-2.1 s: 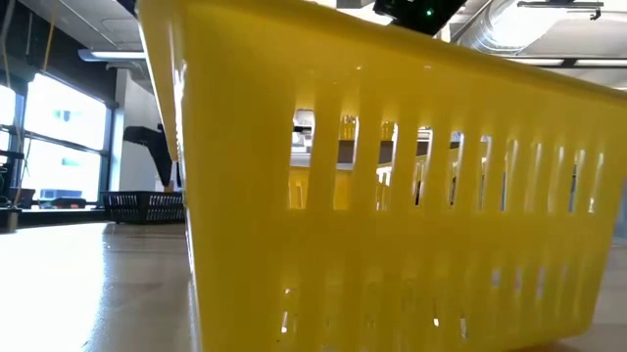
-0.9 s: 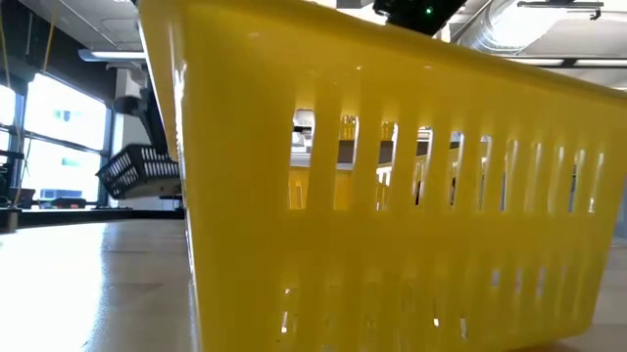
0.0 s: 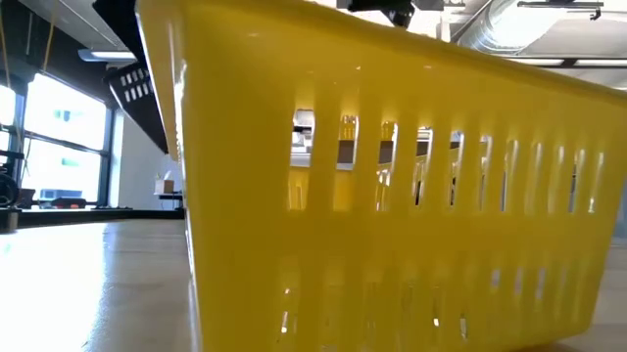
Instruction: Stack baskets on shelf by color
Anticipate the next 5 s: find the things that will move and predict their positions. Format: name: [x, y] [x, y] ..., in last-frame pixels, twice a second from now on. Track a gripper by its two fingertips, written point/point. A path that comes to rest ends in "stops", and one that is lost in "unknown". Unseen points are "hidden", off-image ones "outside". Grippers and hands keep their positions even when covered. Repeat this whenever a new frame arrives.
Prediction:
black slotted basket: [171, 106] [198, 77] [237, 59] [270, 51] [274, 51] [283, 52] [297, 54] [312, 58] [335, 59] [368, 51] [414, 36]
robot's left gripper: [156, 72]/[156, 72] [165, 42]/[164, 41] [193, 43]/[192, 43] [208, 44]/[207, 43] [210, 52]/[209, 51] [217, 49]/[216, 48] [221, 48]/[220, 48] [234, 58]/[227, 55] [243, 71]/[220, 62] [251, 78]/[236, 77] [258, 94]/[256, 93]
robot's right gripper: outside/[349, 7] outside outside outside outside outside [326, 2]/[324, 5] [325, 2]/[325, 2] [334, 10]/[334, 10] outside outside

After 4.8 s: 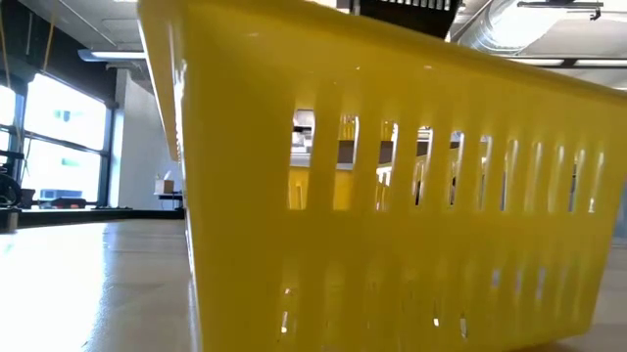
black slotted basket: [400, 37] [431, 34] hidden hidden [432, 123] stops
robot's left gripper: [254, 86]/[247, 85] [266, 99]/[267, 97] [272, 102]/[276, 100] [271, 102]/[277, 100] [271, 103]/[277, 101] [271, 103]/[277, 101] [272, 103]/[277, 100] [273, 102]/[280, 93] [272, 82]/[283, 62] [234, 43]/[257, 6] [196, 32]/outside
robot's right gripper: outside outside [441, 46]/[441, 46] [439, 86]/[439, 86] [436, 115]/[436, 115] [436, 121]/[436, 121] [438, 121]/[435, 119] [441, 102]/[439, 102] [430, 64]/[430, 66] [436, 35]/[437, 43] [441, 24]/[442, 32]

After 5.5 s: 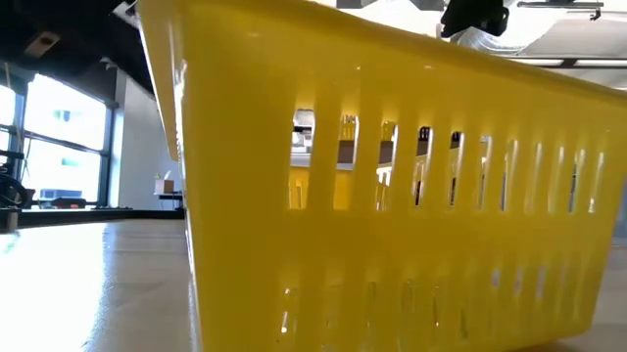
yellow slotted basket: [380, 184] [380, 184] [380, 184] [334, 175] [304, 69] [297, 10] [298, 31] [299, 56] [297, 48] [294, 39] [295, 39]
robot's left gripper: [180, 111]/[237, 68] [140, 180]/[210, 138] [171, 234]/[237, 198] [212, 216]/[218, 213] [261, 92]/[262, 91] [299, 33]/[299, 33] [294, 57]/[294, 57] [274, 53]/[274, 52] [274, 30]/[274, 30] stops
robot's right gripper: [442, 26]/[442, 34] [444, 28]/[445, 36] [445, 28]/[445, 36] [445, 28]/[445, 36] [445, 29]/[446, 37] [440, 35]/[442, 42] [381, 4]/[383, 12] outside outside [317, 0]/[328, 8] [317, 34]/[321, 35]

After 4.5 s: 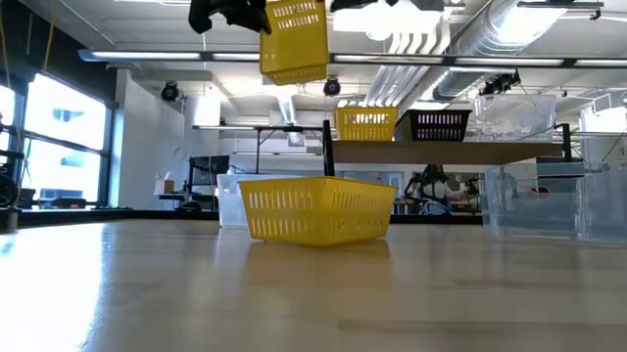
yellow slotted basket: [294, 39] [295, 39] [302, 47] [315, 53] [341, 49] [360, 49] [364, 89] [366, 104] [368, 106] [369, 108] [370, 111]
robot's left gripper: [270, 31]/[271, 31] [270, 32]/[270, 32] [271, 38]/[279, 35] [278, 39]/[295, 30] [274, 40]/[292, 36] [272, 44]/[288, 45] [271, 51]/[285, 54] [269, 55]/[282, 59] stops
robot's right gripper: [317, 0]/[328, 8] [317, 34]/[321, 35] [324, 40]/[324, 40] [336, 49]/[337, 49] [363, 44]/[363, 44] [380, 47]/[380, 47] [384, 84]/[384, 84] [385, 100]/[385, 100] [388, 102]/[388, 102] [388, 101]/[388, 102] [382, 97]/[393, 103]

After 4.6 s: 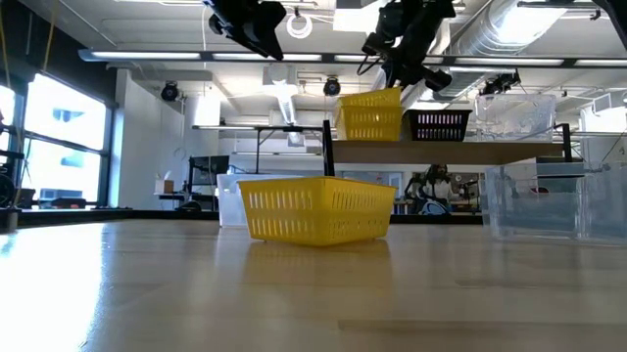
clear plastic bin: [263, 200] [263, 200] [263, 200] [263, 200] [263, 200] [263, 200] [263, 200] [263, 200] [258, 200] [259, 182] [251, 113]
robot's left gripper: [269, 55]/[282, 59] [268, 55]/[281, 59] [261, 67]/[272, 72] [243, 97]/[256, 96] [223, 127]/[242, 123] [226, 161]/[244, 158] [221, 180]/[239, 179] [213, 202]/[232, 203] [219, 206]/[225, 206] [225, 196]/[226, 196] [219, 127]/[219, 127]
robot's right gripper: [386, 101]/[390, 102] [383, 94]/[393, 100] [406, 73]/[415, 79] [412, 56]/[418, 61] [412, 50]/[417, 55] [413, 55]/[415, 59] [413, 57]/[414, 62] [413, 57]/[414, 62] [412, 57]/[414, 62] [412, 57]/[414, 62] [405, 53]/[406, 59]

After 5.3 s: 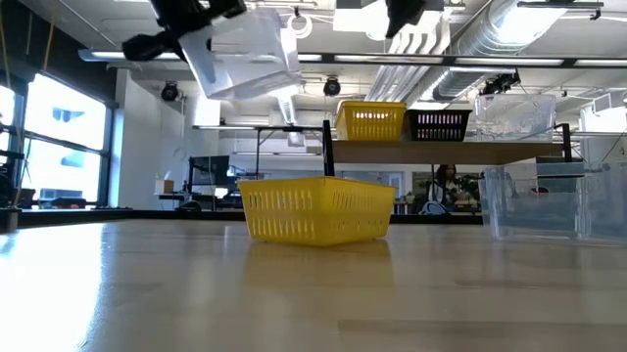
clear plastic bin: [242, 55] [221, 31] [217, 49] [218, 66] [220, 77] [222, 78] [224, 79] [265, 78] [266, 82] [283, 76] [334, 80]
robot's left gripper: [213, 82]/[213, 82] [191, 59]/[191, 59] [174, 83]/[174, 83] [175, 103]/[175, 103] [179, 108]/[179, 108] [180, 108]/[180, 108] [184, 109]/[184, 109] [219, 101]/[219, 101] [217, 101]/[222, 99] [212, 103]/[235, 92] [249, 73]/[268, 56]
robot's right gripper: [391, 23]/[390, 34] outside outside outside outside outside [234, 14]/[239, 31] [273, 71]/[276, 80] [276, 77]/[276, 77] [306, 61]/[306, 61] [348, 56]/[348, 56]

